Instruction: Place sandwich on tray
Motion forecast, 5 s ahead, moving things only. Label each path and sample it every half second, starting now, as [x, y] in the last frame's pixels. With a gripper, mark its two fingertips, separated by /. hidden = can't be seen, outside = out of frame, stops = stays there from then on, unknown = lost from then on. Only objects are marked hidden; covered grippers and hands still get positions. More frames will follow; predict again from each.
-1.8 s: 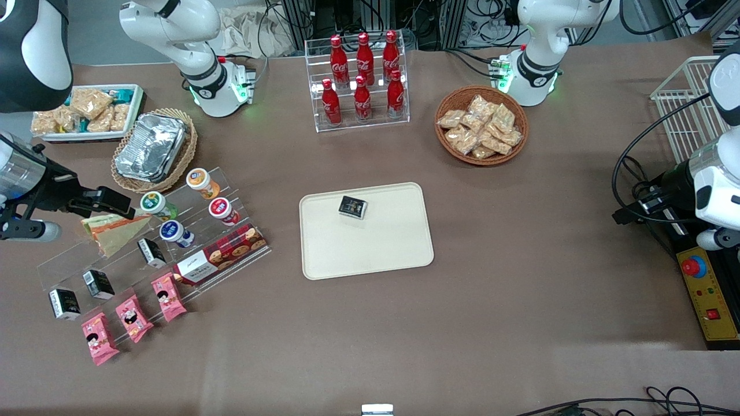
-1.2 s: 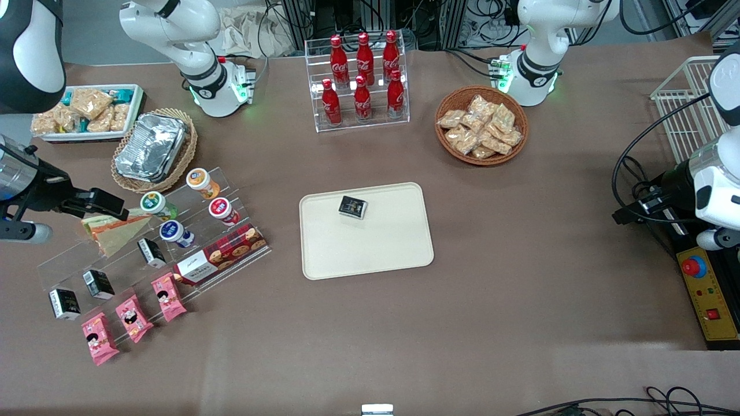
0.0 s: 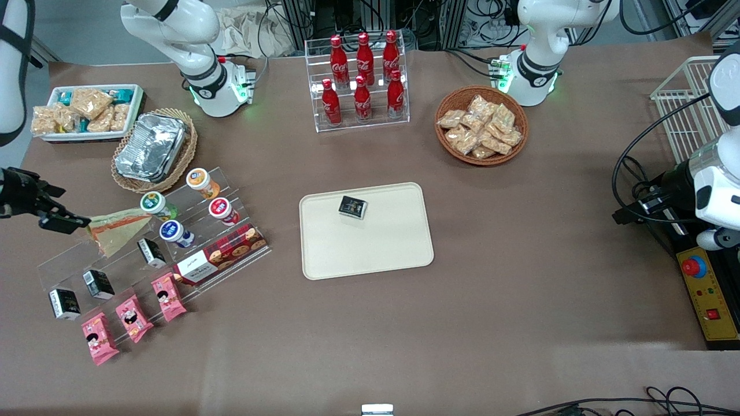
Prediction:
wrapped triangular sandwich: [116, 231] [116, 231] [116, 231] [116, 231] [116, 231] [115, 230] [103, 221] [125, 211] [198, 208] [270, 206] [319, 207]
gripper: [65, 195]/[88, 223] [63, 200]/[85, 228] [74, 211]/[95, 237] [89, 217]/[109, 242] [96, 224]/[116, 247] [100, 231]/[109, 239] [89, 229]/[97, 235] [72, 202]/[79, 206] [155, 186]/[160, 192] [252, 195]/[256, 203] [302, 208]/[305, 215]

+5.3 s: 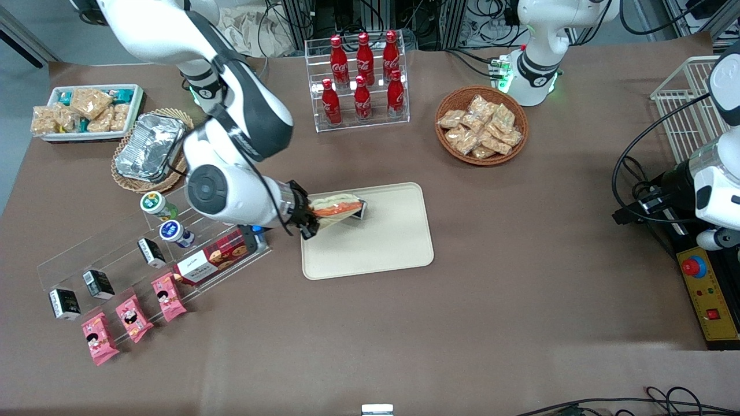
wrapped triangular sandwich: [334, 209] [367, 214] [375, 228] [368, 240] stops
gripper: [318, 211]/[321, 218] [351, 215]/[354, 221] [360, 226]/[361, 232] [354, 239]/[356, 245] [355, 241]/[358, 251] [352, 233]/[358, 261] [352, 230]/[358, 260] [324, 210]/[338, 242] [251, 197]/[281, 219] [179, 198]/[216, 207] [143, 195]/[186, 197]

